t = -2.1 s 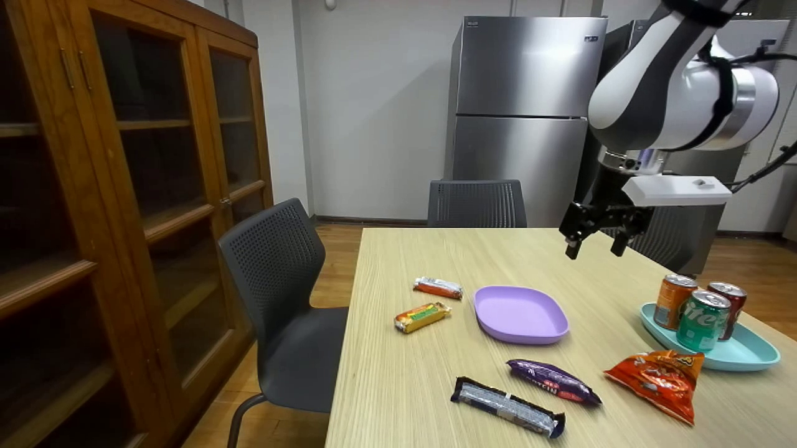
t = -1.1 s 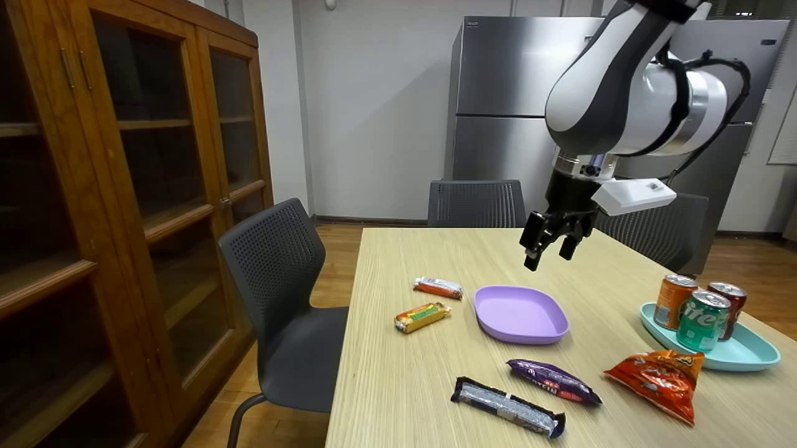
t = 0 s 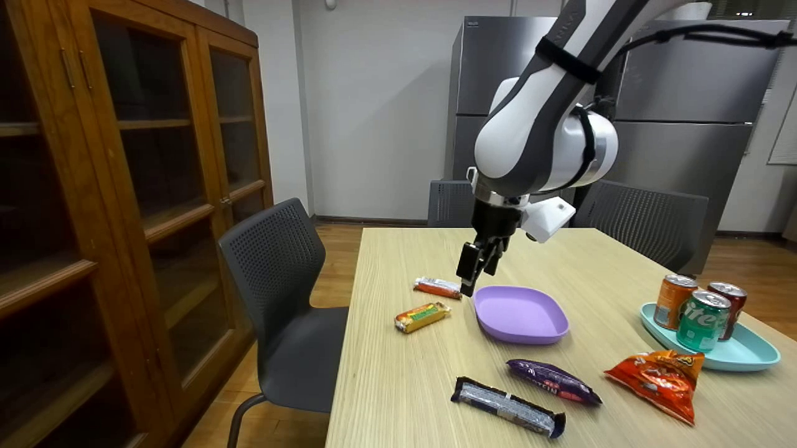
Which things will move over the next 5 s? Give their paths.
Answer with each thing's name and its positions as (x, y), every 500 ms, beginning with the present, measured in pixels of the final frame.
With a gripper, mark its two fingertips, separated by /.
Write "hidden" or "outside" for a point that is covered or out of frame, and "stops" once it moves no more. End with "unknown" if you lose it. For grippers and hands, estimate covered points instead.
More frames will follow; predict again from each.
red and white snack bar: (438, 287) (438, 287) (438, 287) (438, 287) (438, 287) (438, 287) (438, 287) (438, 287) (438, 286) (439, 274) (455, 271)
gripper: (486, 273)/(467, 294) (462, 272)/(446, 293) (457, 272)/(441, 293) (462, 275)/(446, 295) (462, 273)/(446, 293) (453, 273)/(437, 292) (448, 273)/(432, 292) (446, 279)/(433, 294) (441, 281)/(434, 289) (439, 269)/(432, 277) (454, 259)/(447, 267)

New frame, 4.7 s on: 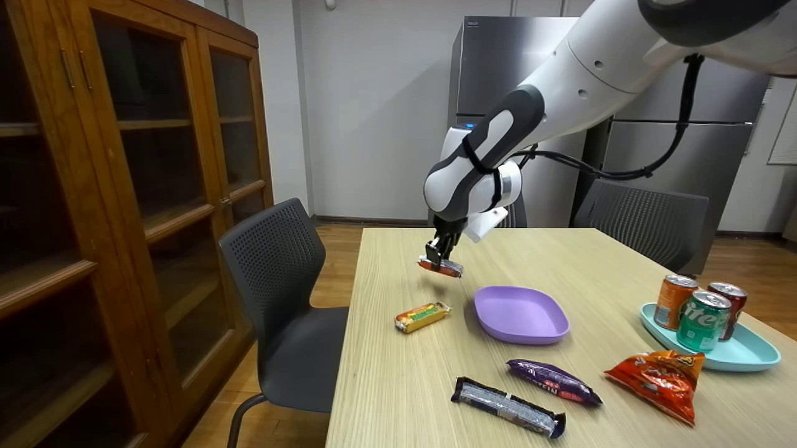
red and white snack bar: (440, 266) (468, 275) (497, 284) (519, 293) (518, 301) (517, 310) stops
gripper: (443, 261)/(435, 269) (468, 261)/(461, 270) (504, 274)/(497, 283) (521, 288)/(513, 297) (524, 289)/(513, 302) (513, 272)/(496, 291) (484, 273)/(470, 296) (473, 278)/(461, 301) (468, 283)/(459, 307) (439, 297)/(439, 326) (421, 301)/(426, 329)

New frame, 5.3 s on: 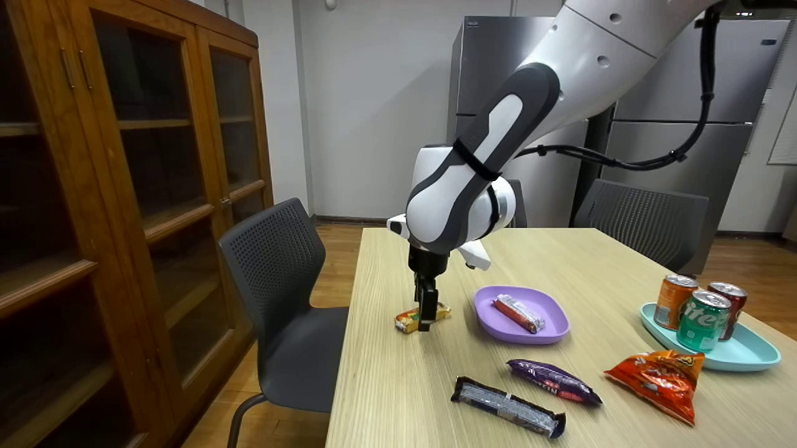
yellow snack bar: (422, 317) (422, 317) (420, 311) (426, 288) (456, 279) (491, 289) (516, 299) (524, 300) stops
gripper: (417, 302)/(424, 329) (412, 306)/(419, 328) (409, 308)/(413, 320) (414, 286)/(418, 297) (445, 275)/(447, 287) (481, 285)/(482, 296) (506, 296)/(505, 308) (513, 295)/(512, 306) (511, 282)/(509, 305) (491, 274)/(491, 300) (468, 286)/(477, 316)

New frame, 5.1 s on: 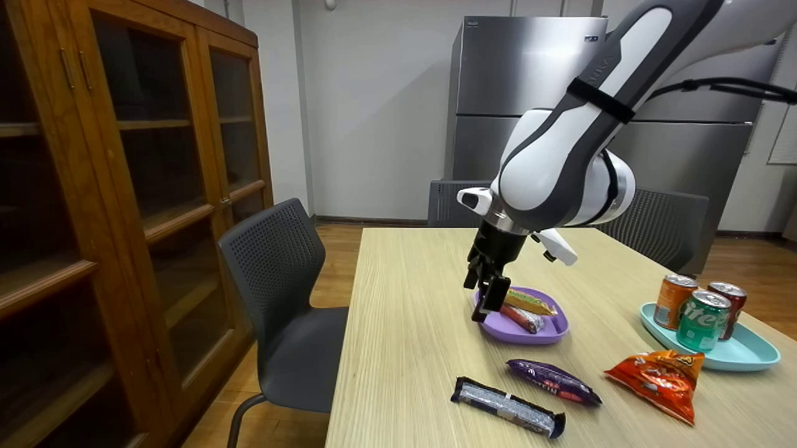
black and silver snack bar: (508, 407) (508, 407) (508, 407) (508, 407) (508, 407) (508, 406) (502, 399) (488, 368) (486, 325) (498, 294) (502, 297)
gripper: (466, 289)/(477, 319) (464, 321)/(482, 356) (472, 352)/(490, 392) (485, 367)/(497, 409) (489, 375)/(495, 420) (491, 386)/(493, 420) (488, 390)/(488, 403) (475, 361)/(474, 373) (474, 316)/(473, 326) (490, 284)/(488, 293) (493, 292)/(490, 301)

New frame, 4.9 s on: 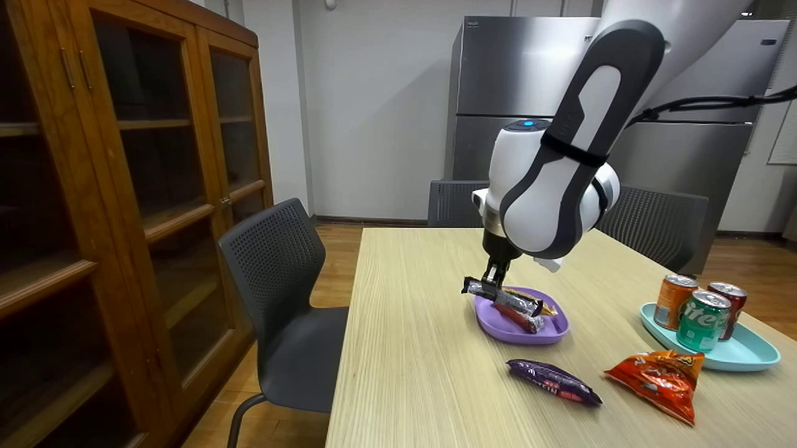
black and silver snack bar: (502, 296) (501, 305) (500, 314) stops
gripper: (493, 290)/(490, 298) (497, 298)/(492, 308) (497, 285)/(485, 311) (489, 281)/(478, 310) (501, 303)/(497, 335) (520, 320)/(521, 355) (537, 332)/(540, 368) (555, 342)/(559, 378) (557, 354)/(562, 390) (549, 357)/(553, 392) (547, 369)/(549, 385)

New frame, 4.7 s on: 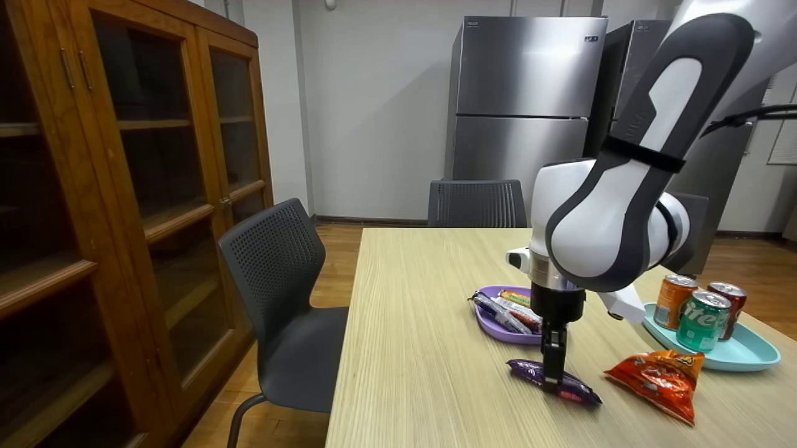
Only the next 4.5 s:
purple snack bar: (554, 382) (552, 372) (542, 353) (535, 328) (530, 306) (530, 290) (526, 312) stops
gripper: (547, 363)/(550, 390) (546, 371)/(547, 378) (535, 354)/(536, 359) (531, 330)/(532, 335) (525, 306)/(525, 310) (526, 290)/(526, 295) (519, 291)/(517, 303) (517, 277)/(510, 302) (511, 272)/(507, 301) (507, 265)/(507, 296)

